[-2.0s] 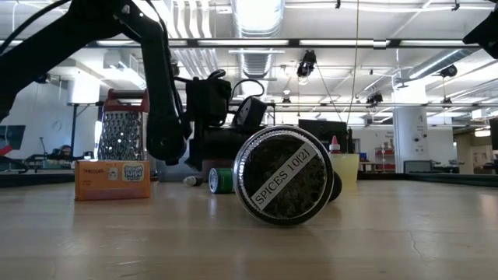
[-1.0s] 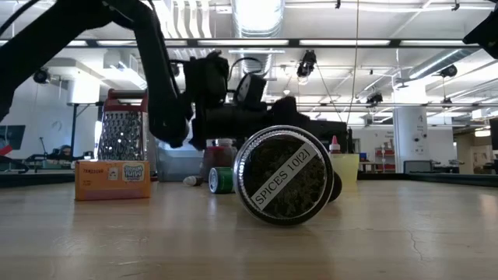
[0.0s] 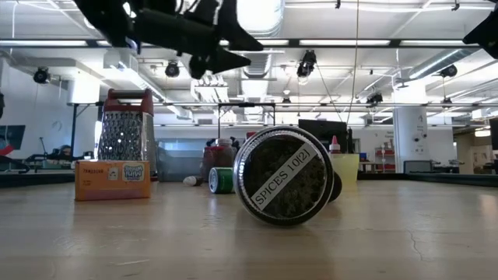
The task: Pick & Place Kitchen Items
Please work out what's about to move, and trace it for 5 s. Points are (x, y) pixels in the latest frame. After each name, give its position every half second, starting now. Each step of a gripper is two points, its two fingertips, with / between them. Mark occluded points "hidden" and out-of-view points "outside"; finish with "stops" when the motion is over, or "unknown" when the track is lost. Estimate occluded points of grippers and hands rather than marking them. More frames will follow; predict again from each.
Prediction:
robot's left gripper: (250, 63)/(262, 49) (227, 76)/(238, 60) (215, 99)/(226, 80) (235, 58)/(244, 37) (252, 74)/(263, 57) (244, 111)/(256, 103) (248, 121)/(264, 110) (247, 127)/(267, 121) (251, 148)/(274, 139) (261, 169)/(285, 161) (255, 188)/(278, 183)

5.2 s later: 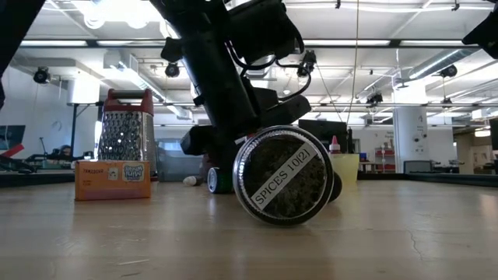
green-capped marker: hidden hidden hidden (265, 121) (265, 103) (265, 94) (266, 97) (275, 66) (289, 14) hidden (272, 2)
robot's left gripper: (254, 191)/(277, 188) (254, 197)/(271, 196) (258, 193)/(269, 192) (267, 147)/(277, 144) (268, 103)/(277, 98) (264, 100)/(273, 95) (269, 101)/(278, 96) (273, 86)/(281, 80) (289, 28)/(294, 15) outside outside
robot's right gripper: (465, 43)/(465, 43) (465, 43)/(465, 43) (465, 43)/(465, 43) (465, 43)/(465, 43) (465, 43)/(465, 43) (465, 43)/(465, 43) (449, 46)/(449, 46) (432, 25)/(432, 25) (392, 3)/(392, 3) outside outside

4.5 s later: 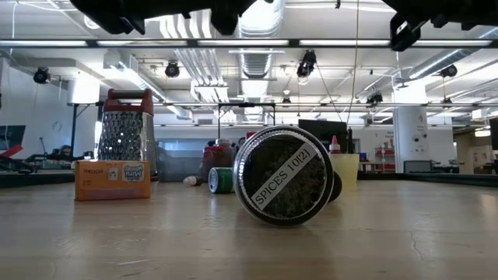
green-capped marker: hidden (272, 2) (288, 4) (297, 19) (300, 37) (299, 44) (299, 46) (298, 47) (298, 49) (304, 47) (317, 53)
robot's left gripper: outside outside outside/(291, 2) (307, 19)/(303, 32) (305, 34)/(300, 47) (305, 36)/(299, 50) (304, 38)/(298, 52) (304, 38)/(298, 51) (303, 40)/(297, 53) (304, 36)/(298, 52) (303, 27)/(292, 59)
robot's right gripper: outside outside (349, 17)/(349, 17) (321, 16)/(321, 17) (310, 14)/(309, 32) (295, 13)/(292, 42) (288, 14)/(285, 40) (286, 18)/(284, 33) (284, 30)/(284, 38) (286, 32)/(285, 40) (313, 35)/(312, 42)

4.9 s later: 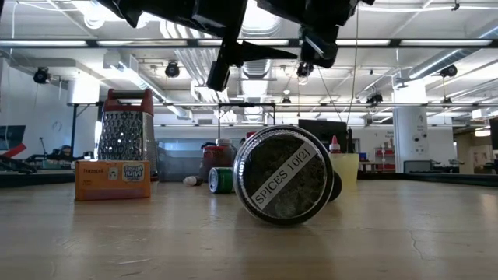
green-capped marker: (312, 44) (329, 84) (310, 107) (317, 115) (319, 119) (317, 126) (313, 138) hidden hidden hidden hidden
robot's left gripper: (306, 23)/(295, 56) (260, 61)/(260, 71) (223, 68)/(230, 57) (204, 70)/(214, 59) (210, 60)/(220, 48) (210, 81)/(222, 72) (208, 84)/(221, 76) stops
robot's right gripper: (305, 29)/(304, 36) (322, 74)/(323, 77) (306, 96)/(308, 97) (313, 107)/(315, 108) (317, 111)/(319, 111) (314, 118)/(316, 119) (309, 131)/(311, 132) (310, 139)/(312, 139) (311, 141)/(312, 142) (309, 146)/(311, 147) (304, 156)/(306, 156)

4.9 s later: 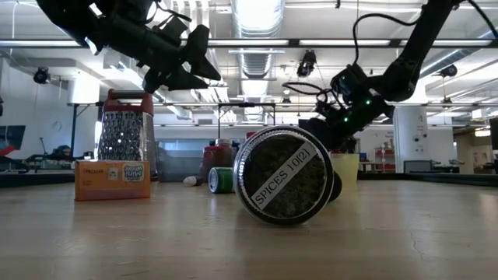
robot's right gripper: (306, 154)/(308, 154) (303, 159)/(305, 159) (303, 160)/(307, 161) (302, 135)/(307, 136) (306, 76)/(311, 79) (327, 26)/(328, 32) (343, 4)/(342, 7) (349, 10)/(348, 10) (373, 56)/(373, 56) (350, 79)/(348, 85) (318, 69)/(337, 85)

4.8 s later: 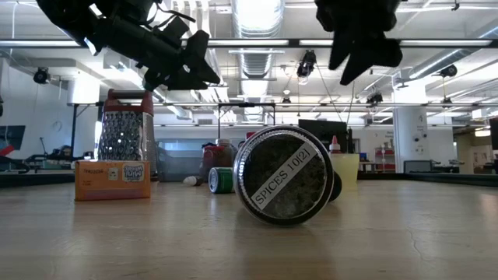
purple-capped bottle: (319, 184) (319, 184) (319, 184) (319, 184) (327, 184) (351, 181) (393, 170) (380, 164) (367, 158) (353, 152) (355, 155)
robot's right gripper: (335, 72)/(345, 85) (315, 86)/(348, 101) (310, 130)/(357, 138) (306, 150)/(344, 154) (313, 196)/(348, 196) (333, 196)/(357, 195) (368, 174)/(383, 169) (336, 119)/(349, 118) (348, 130)/(360, 128) (342, 143)/(354, 141) (342, 150)/(354, 146)

